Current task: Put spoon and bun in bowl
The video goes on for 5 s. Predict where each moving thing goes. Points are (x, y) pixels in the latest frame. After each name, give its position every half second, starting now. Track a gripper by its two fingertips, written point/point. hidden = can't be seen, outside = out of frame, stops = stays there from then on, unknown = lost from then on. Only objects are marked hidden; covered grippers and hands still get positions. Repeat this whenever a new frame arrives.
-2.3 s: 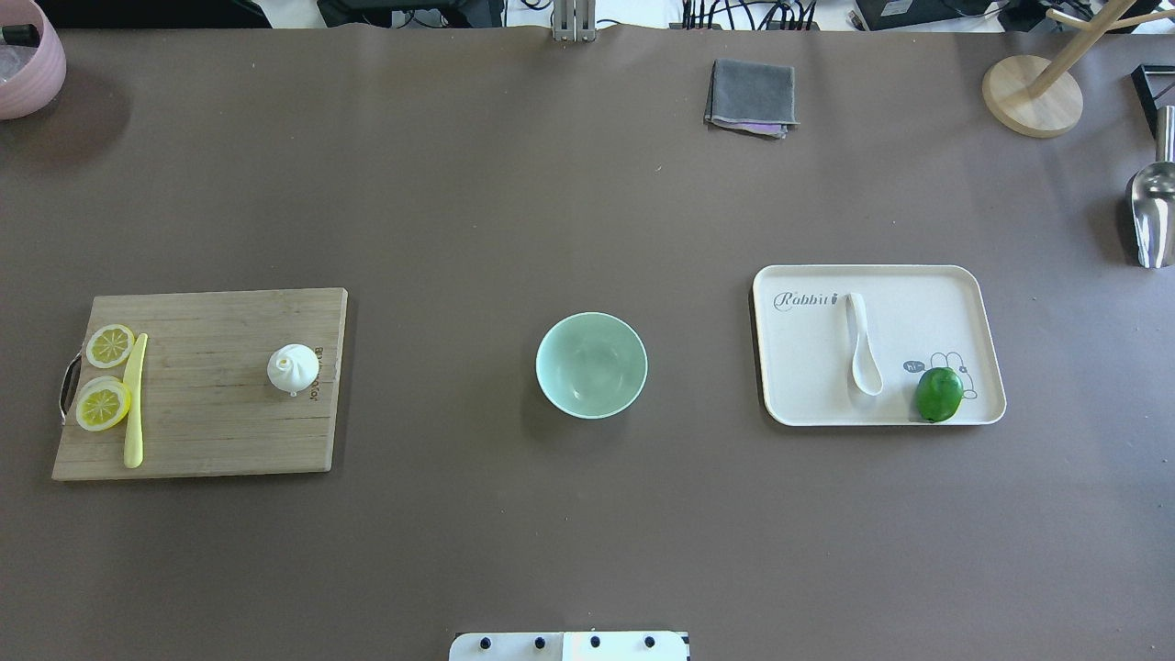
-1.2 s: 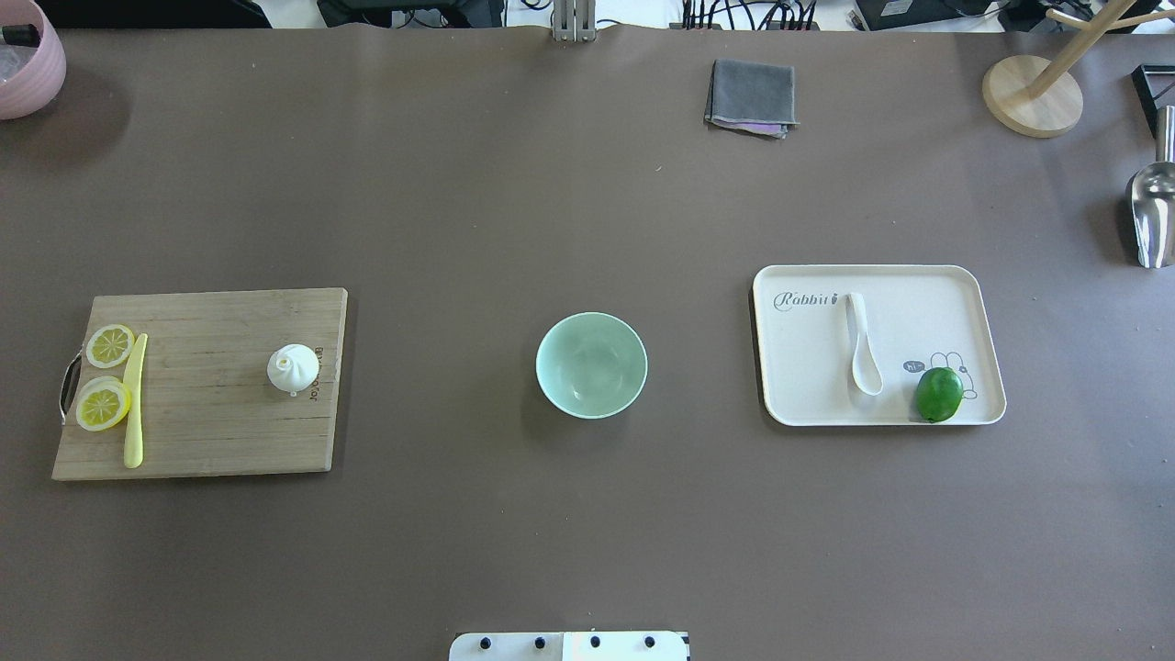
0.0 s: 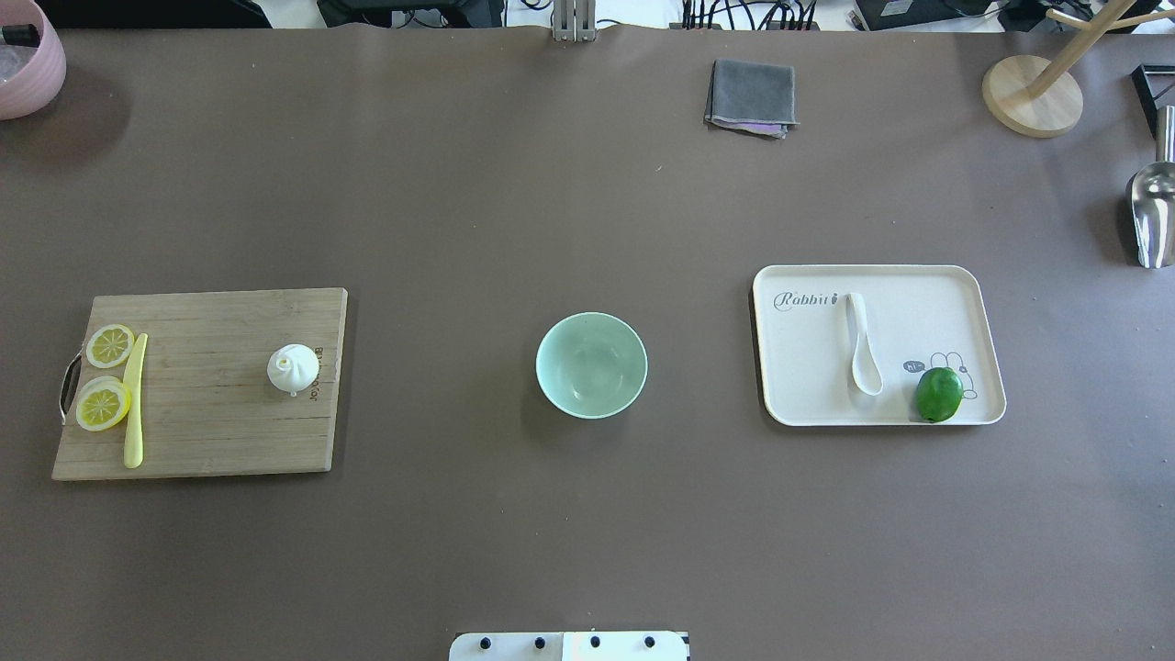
white steamed bun: (292, 369) (292, 369) (292, 369) (292, 369) (292, 369) (292, 369) (292, 369) (292, 368) (296, 368) (309, 370) (347, 352)
robot's left gripper: outside outside outside outside (93, 195)/(147, 220) (216, 261)/(272, 286) (259, 318)/(313, 345) (255, 334)/(309, 361) (253, 348)/(303, 373) (296, 371)/(318, 383) (332, 370)/(340, 374)
robot's right gripper: outside outside outside outside (1139, 230)/outside (1011, 238)/(1074, 228) (952, 275)/(1014, 263) (914, 294)/(974, 282) (892, 307)/(952, 297) (888, 308)/(948, 298) (878, 301)/(939, 293)

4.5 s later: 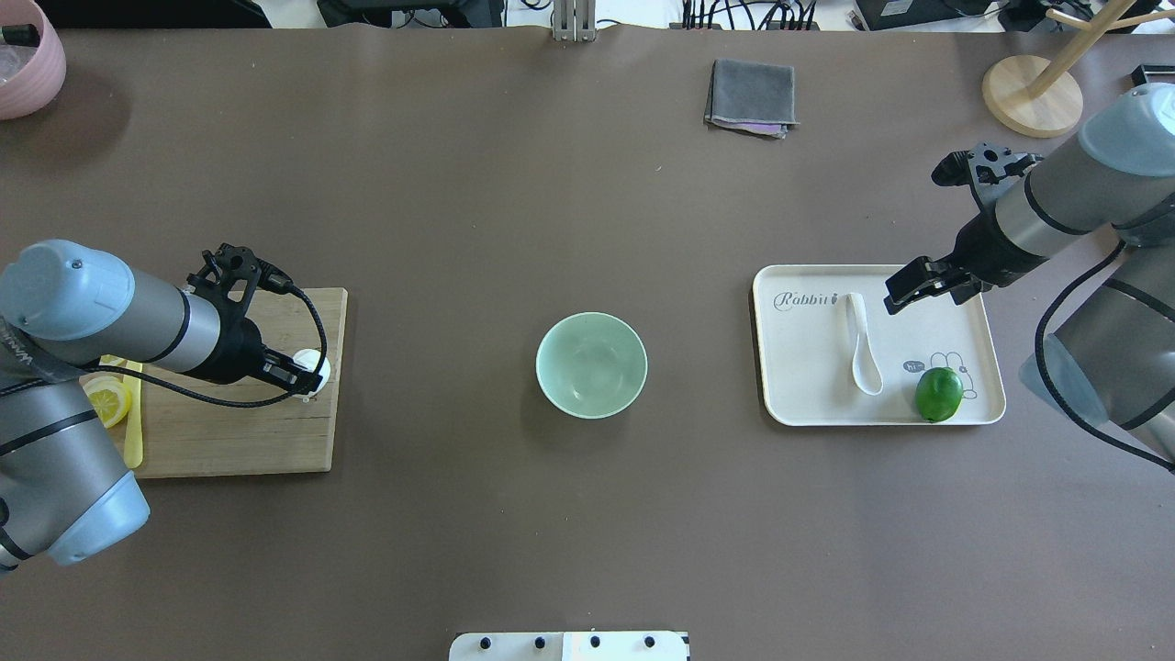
white steamed bun: (307, 371) (345, 353) (383, 336) (415, 312) (442, 290) (471, 280) (513, 304) (558, 337) (582, 345) (602, 367) (599, 382)
white soup spoon: (863, 347) (863, 347) (863, 347) (863, 347) (865, 348) (870, 343) (873, 324) (857, 311) (807, 316) (737, 325) (673, 344)
robot's left gripper: (294, 370)/(318, 383) (330, 372)/(337, 376) (386, 340)/(393, 343) (406, 309)/(413, 311) (431, 290)/(438, 292) (463, 280)/(470, 281) (494, 299)/(502, 300) (557, 338)/(564, 339) (574, 342)/(610, 347) (558, 326)/(626, 333) (493, 278)/(559, 285)
robot's right gripper: (888, 308)/(948, 298) (879, 301)/(940, 293) (843, 303)/(907, 300) (827, 328)/(890, 324) (835, 339)/(884, 336) (852, 334)/(865, 334) (858, 309)/(869, 309) (838, 297)/(849, 297) (769, 304)/(781, 305) (699, 308)/(712, 310) (656, 324)/(670, 326)

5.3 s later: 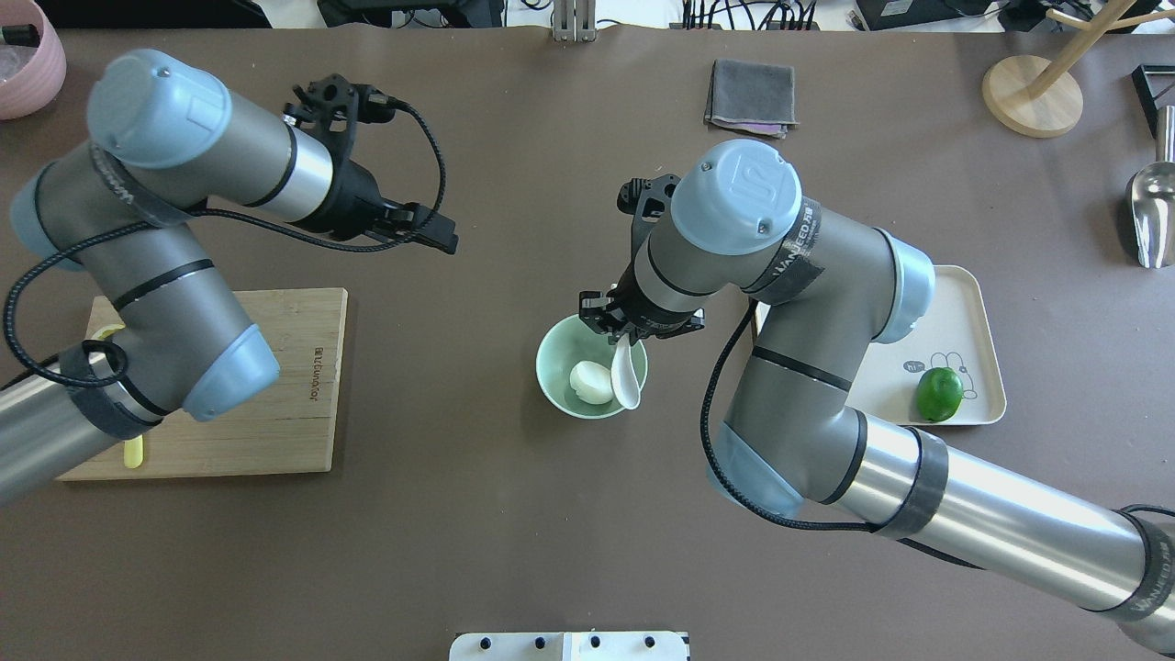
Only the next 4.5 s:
robot's left gripper: (392, 235)/(454, 246) (292, 208)/(351, 222) (252, 201)/(308, 222) (123, 154)/(182, 175) outside outside outside outside outside outside
robot's right gripper: (613, 337)/(626, 338) (582, 334)/(610, 335) (583, 296)/(653, 300) (726, 277)/(797, 270) (921, 285)/(992, 280) (1069, 257)/(1145, 263) outside outside outside outside

